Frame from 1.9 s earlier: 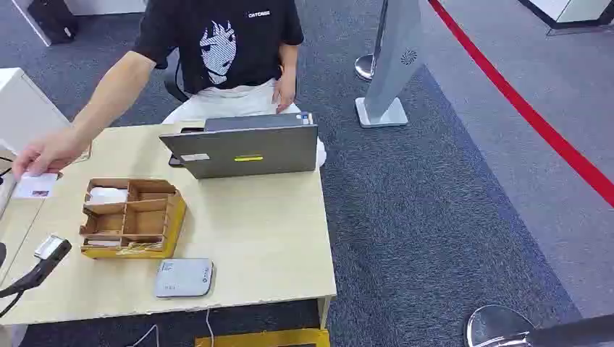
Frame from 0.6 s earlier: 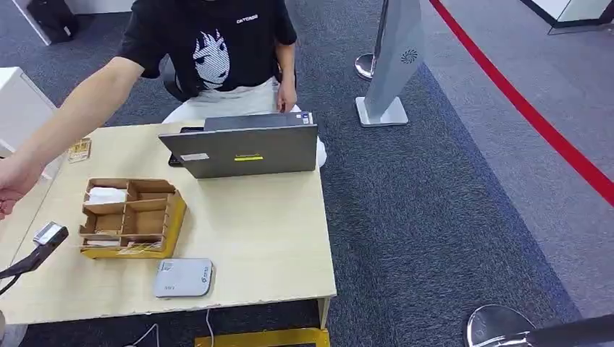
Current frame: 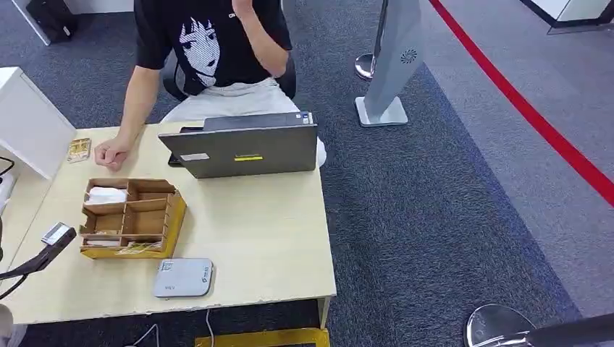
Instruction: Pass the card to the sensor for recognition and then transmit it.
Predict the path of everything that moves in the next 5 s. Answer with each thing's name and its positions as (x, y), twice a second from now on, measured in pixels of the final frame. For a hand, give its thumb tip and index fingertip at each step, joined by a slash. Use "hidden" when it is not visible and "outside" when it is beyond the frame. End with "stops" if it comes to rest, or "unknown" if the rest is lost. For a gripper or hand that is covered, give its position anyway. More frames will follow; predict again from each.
white ID card: hidden (90, 223) (174, 242) (170, 255) (166, 268) (162, 282) (115, 251) (95, 233) (94, 232) (90, 195) (92, 166)
grey robot hand: outside (92, 228)/(87, 220) (172, 248)/(169, 240) (170, 260)/(168, 251) (169, 271)/(167, 262) (168, 283)/(166, 273) (116, 256)/(112, 248) (95, 237)/(90, 229) (94, 237)/(90, 229) (87, 197)/(83, 188) (91, 206)/(83, 177)
human hand on the left: (99, 158)/(103, 163) (100, 158)/(104, 163) (98, 157)/(103, 162) (98, 157)/(103, 162) (98, 157)/(103, 162) (99, 157)/(104, 162) (104, 151)/(100, 154) (97, 160)/(71, 179) (90, 183)/(56, 205) (85, 188)/(66, 186) (90, 162)/(73, 165)
human hand on the right: (235, 3)/(236, 0) (227, 2)/(229, 0) (224, 2)/(226, 0) (228, 13)/(229, 15) (232, 24)/(231, 29) (236, 34)/(233, 44) (249, 85)/(250, 95) (255, 96)/(257, 107) stops

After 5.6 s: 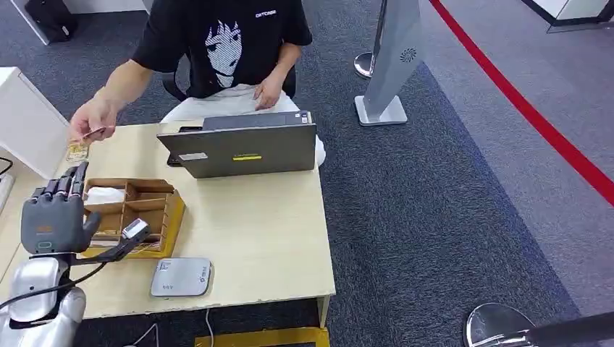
white ID card: (94, 132) (128, 142) (135, 143) stops
grey robot hand: (96, 216)/(84, 163) (104, 221)/(96, 165) (112, 237)/(109, 187) (119, 256)/(124, 214) (127, 274)/(138, 240) (125, 274)/(135, 235) (121, 269)/(127, 222) (124, 269)/(130, 218) (141, 278)/(149, 228) (145, 279)/(152, 230) (120, 256)/(116, 207)
human hand on the left: (96, 131)/(81, 139) (132, 136)/(123, 140) (140, 135)/(132, 139) (140, 132)/(132, 138) stops

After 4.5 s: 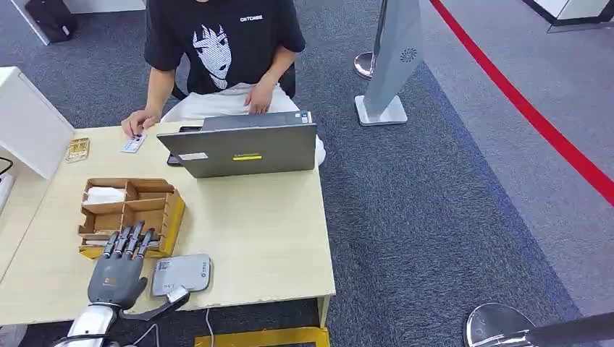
yellow printed card: (139, 248) (139, 248) (139, 248) (139, 248) (139, 248) (134, 247) (130, 248) (128, 248) (121, 228) (106, 187) (93, 184)
grey robot hand: (145, 279)/(152, 230) (120, 256)/(116, 207) (120, 253)/(118, 201) (122, 258)/(122, 204) (123, 264)/(124, 213) (117, 256)/(114, 236) (113, 254)/(112, 241) (112, 253)/(111, 243) (105, 233)/(104, 223) (88, 193)/(87, 182) (74, 190)/(73, 179)
human hand on the left: (141, 128)/(132, 137) (141, 128)/(132, 137) (141, 128)/(132, 137) (141, 128)/(132, 137) (141, 128)/(132, 137) (141, 128)/(132, 137) (141, 128)/(132, 137) (141, 128)/(132, 137) (136, 115)/(123, 120) (123, 98)/(95, 102) (101, 142)/(58, 169)

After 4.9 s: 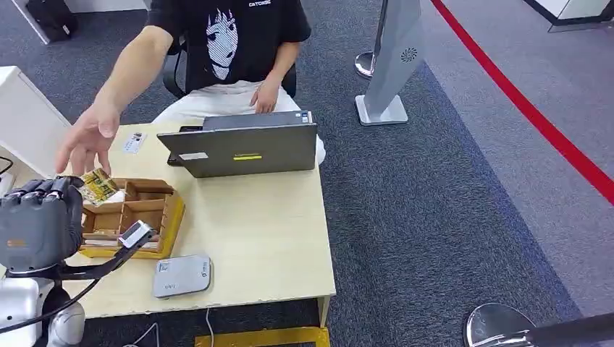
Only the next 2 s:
yellow printed card: (97, 187) (79, 173) (78, 165) (77, 156) (76, 147)
grey robot hand: (80, 194)/(79, 182) (52, 177)/(49, 166) (56, 187)/(44, 160) (59, 197)/(39, 154) (63, 207)/(35, 148)
human hand on the left: (106, 135)/(59, 171) (78, 168)/(54, 165) (78, 156)/(59, 154) (78, 145)/(65, 143) (78, 133)/(71, 132)

